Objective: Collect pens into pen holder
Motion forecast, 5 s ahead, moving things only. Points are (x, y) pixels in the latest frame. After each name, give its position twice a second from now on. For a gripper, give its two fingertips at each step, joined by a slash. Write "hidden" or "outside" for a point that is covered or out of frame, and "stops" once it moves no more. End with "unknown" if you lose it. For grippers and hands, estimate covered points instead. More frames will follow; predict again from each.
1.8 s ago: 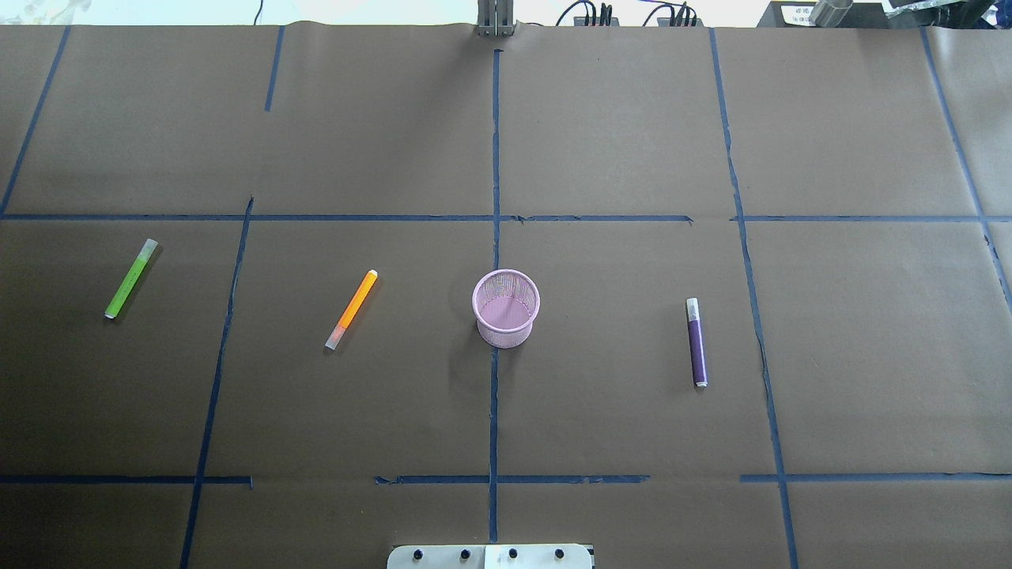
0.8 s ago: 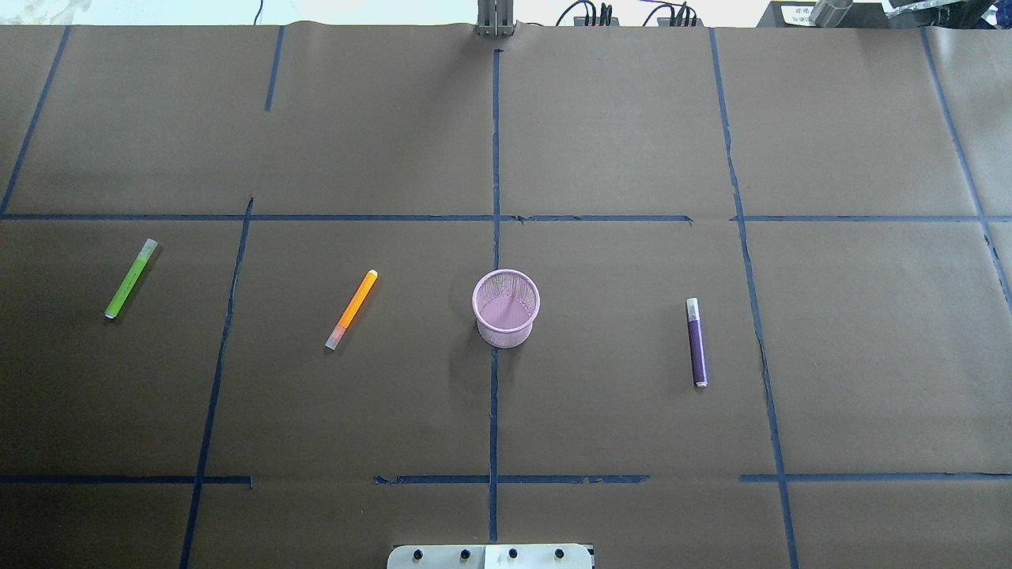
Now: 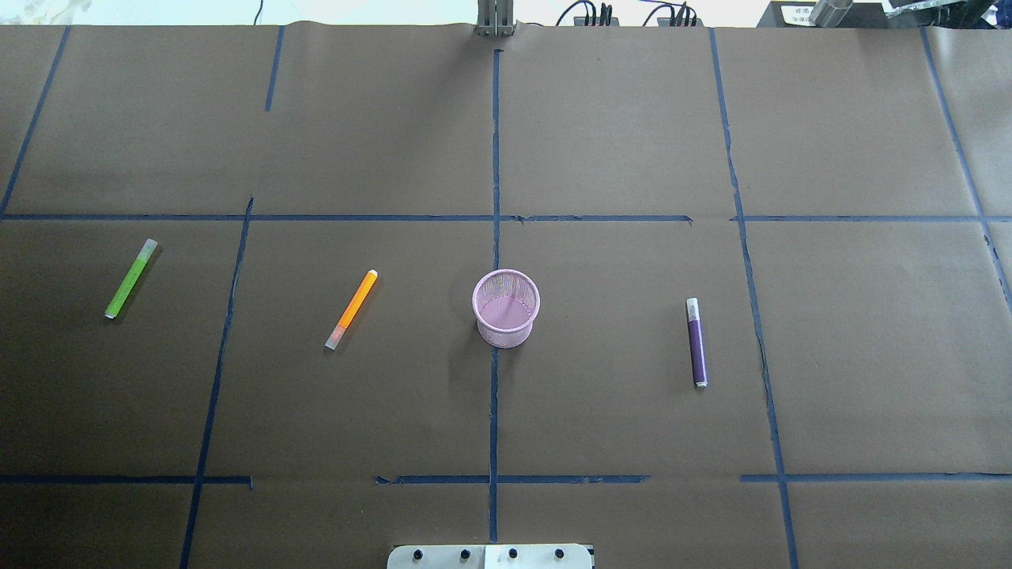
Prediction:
robot's left gripper: outside outside outside outside/(4, 212) (46, 222)/(96, 235) (89, 242)/(141, 253) (104, 246)/(155, 255) (111, 241)/(162, 251) (122, 247)/(171, 258) (123, 252)/(166, 261) (130, 256)/(160, 262)

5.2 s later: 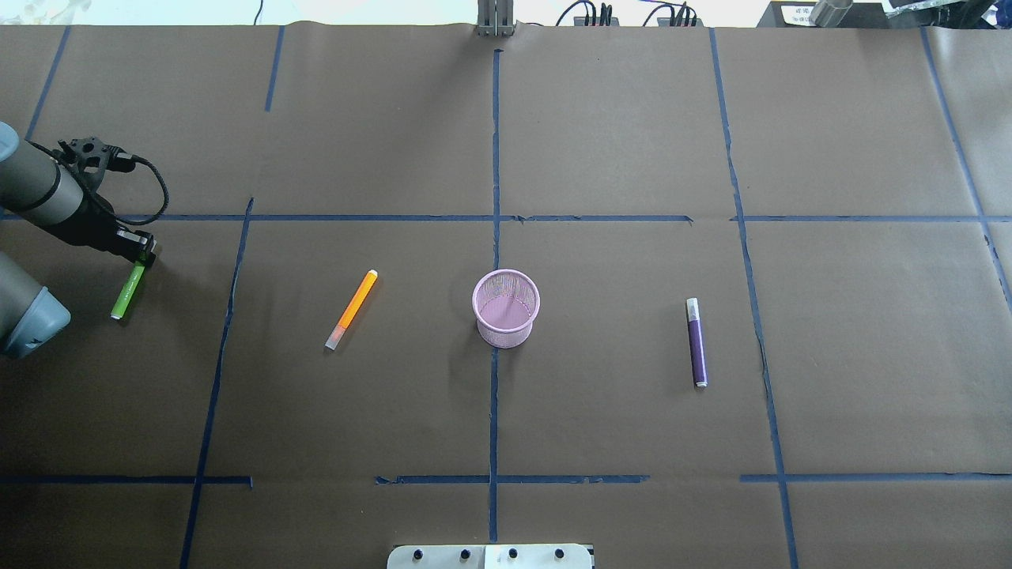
green pen: (134, 280) (136, 272) (192, 201) (271, 159) (341, 181) (413, 226) (482, 264) (499, 243) (505, 230) (511, 236) (509, 253)
robot's left gripper: (141, 259)/(151, 261) (146, 249)/(155, 251) (196, 180)/(206, 184) (270, 134)/(280, 138) (357, 158)/(366, 163) (418, 209)/(426, 214) (479, 238)/(488, 243) (498, 206)/(508, 213) (509, 201)/(518, 207) (509, 207)/(518, 212) (507, 225)/(515, 230)

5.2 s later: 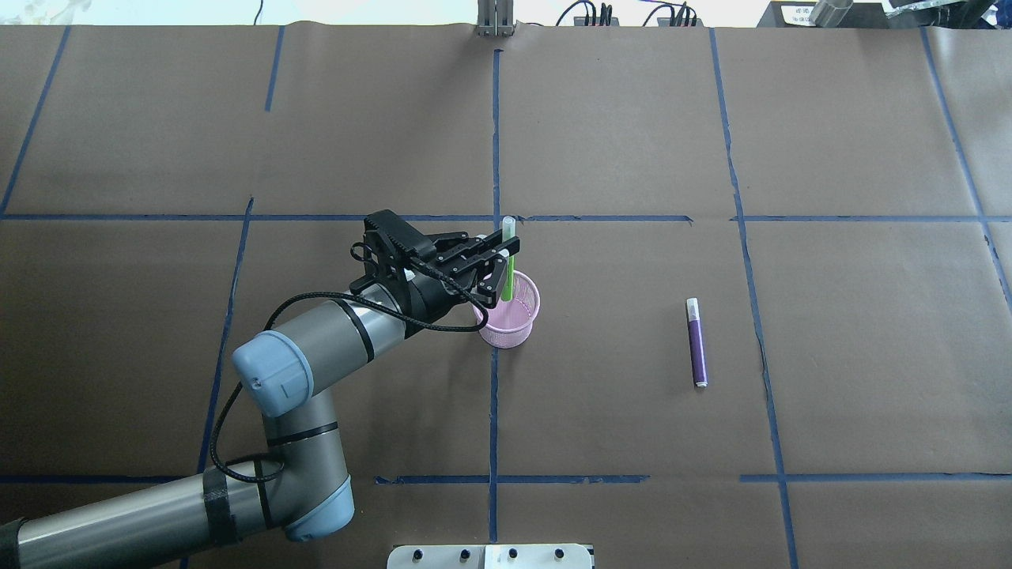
green pen: (508, 259) (509, 275) (501, 302) stops
robot's left gripper: (507, 234)/(516, 240) (509, 249)/(518, 255) (501, 246)/(525, 262) (484, 223)/(532, 255) (439, 157)/(488, 178) (336, 125)/(383, 135) (171, 100)/(215, 100) (106, 126)/(151, 125) (99, 129)/(144, 130) (95, 133)/(139, 136) (95, 134)/(140, 137)

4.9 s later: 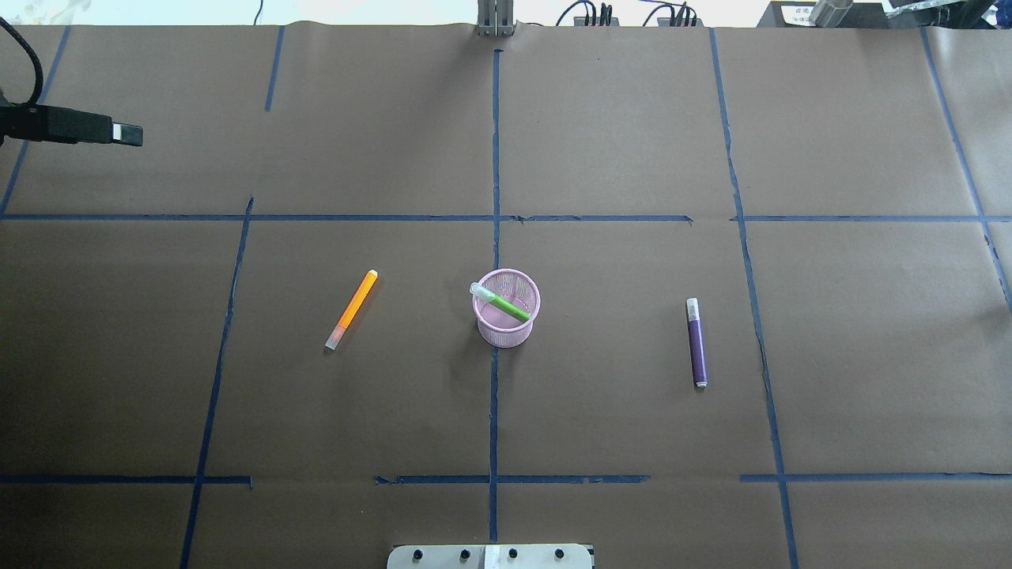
yellow pen: hidden hidden hidden hidden hidden (910, 113) (774, 105) (663, 124) (598, 162) (552, 204) (506, 245)
robot's left gripper: (95, 134)/(140, 137) (95, 134)/(140, 137) (94, 134)/(139, 137) (94, 139)/(139, 143) (121, 174)/(167, 178) (193, 219)/(239, 228) (273, 245)/(324, 257) (305, 254)/(358, 270) stops
robot's right gripper: outside outside outside outside (1005, 148)/outside (888, 85)/(899, 84) (752, 75)/(763, 74) (628, 112)/(640, 110) (532, 167)/(544, 165) (501, 213)/(513, 209) (494, 230)/(506, 226)

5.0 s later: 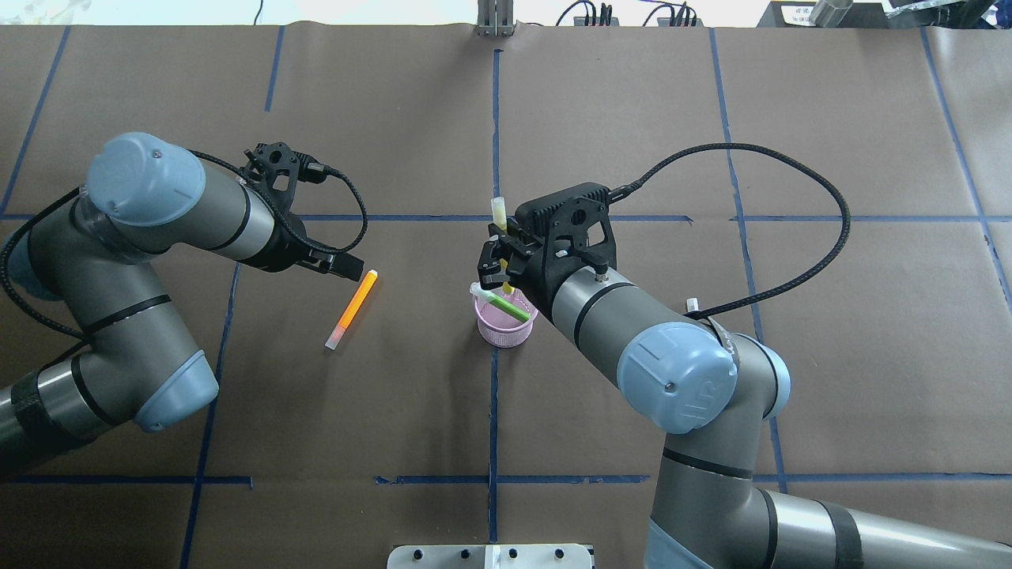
yellow pen: (504, 247) (502, 257) (501, 270) (498, 276) hidden hidden hidden (517, 296) stops
robot's left gripper: (304, 256)/(356, 272) (304, 257)/(356, 273) (303, 258)/(355, 274) (304, 257)/(355, 273) (303, 258)/(354, 274) (309, 257)/(360, 273) (322, 259)/(374, 275) (335, 268)/(386, 283) (335, 271)/(386, 291) (341, 291)/(391, 311) (339, 292)/(389, 311)
robot's right gripper: (494, 230)/(506, 226) (492, 243)/(504, 239) (492, 255)/(504, 251) (491, 261)/(502, 257) (477, 267)/(507, 256) (465, 267)/(525, 245) (510, 222)/(571, 205) (609, 185)/(675, 181) (668, 178)/(735, 180) (701, 178)/(769, 182) (704, 179)/(771, 183)

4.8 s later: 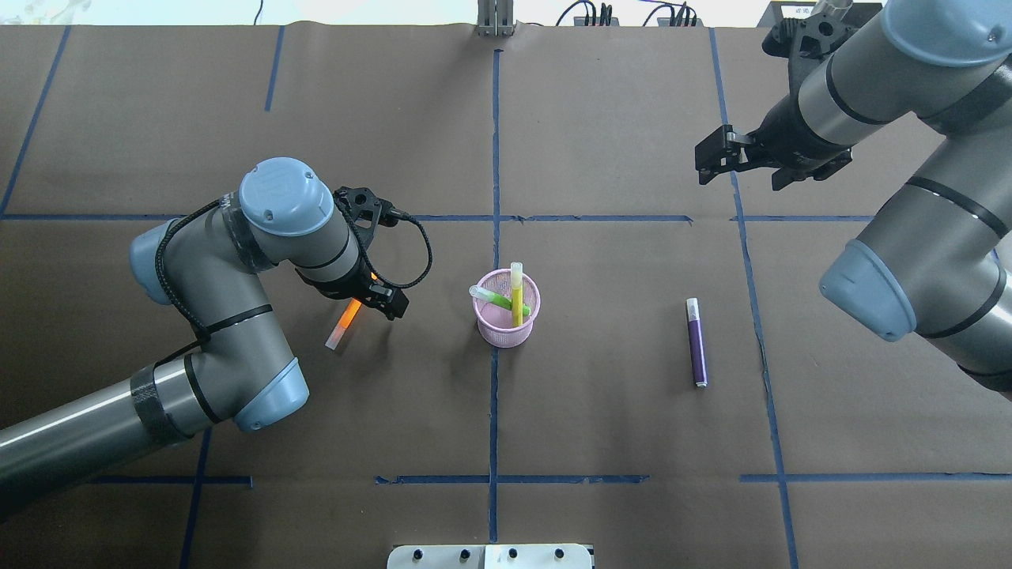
orange pen: (351, 310) (351, 310) (351, 310) (354, 311) (355, 302) (354, 274) (373, 230) (407, 195) (485, 221) (492, 235) (507, 252)
robot's left gripper: (340, 293)/(390, 312) (336, 288)/(383, 305) (340, 286)/(380, 300) (355, 289)/(374, 296) (361, 292)/(370, 295) (356, 253)/(366, 256) (376, 192)/(386, 196) (428, 161)/(438, 164) (487, 192)/(495, 196) (496, 213)/(503, 217) (510, 230)/(518, 234)
robot's right gripper: (703, 178)/(771, 183) (705, 179)/(772, 183) (705, 179)/(773, 183) (709, 180)/(776, 185) (713, 180)/(780, 185) (723, 194)/(790, 200) (739, 211)/(806, 219) (743, 217)/(809, 225) (732, 226)/(797, 236) (724, 231)/(788, 240) (723, 232)/(788, 241)

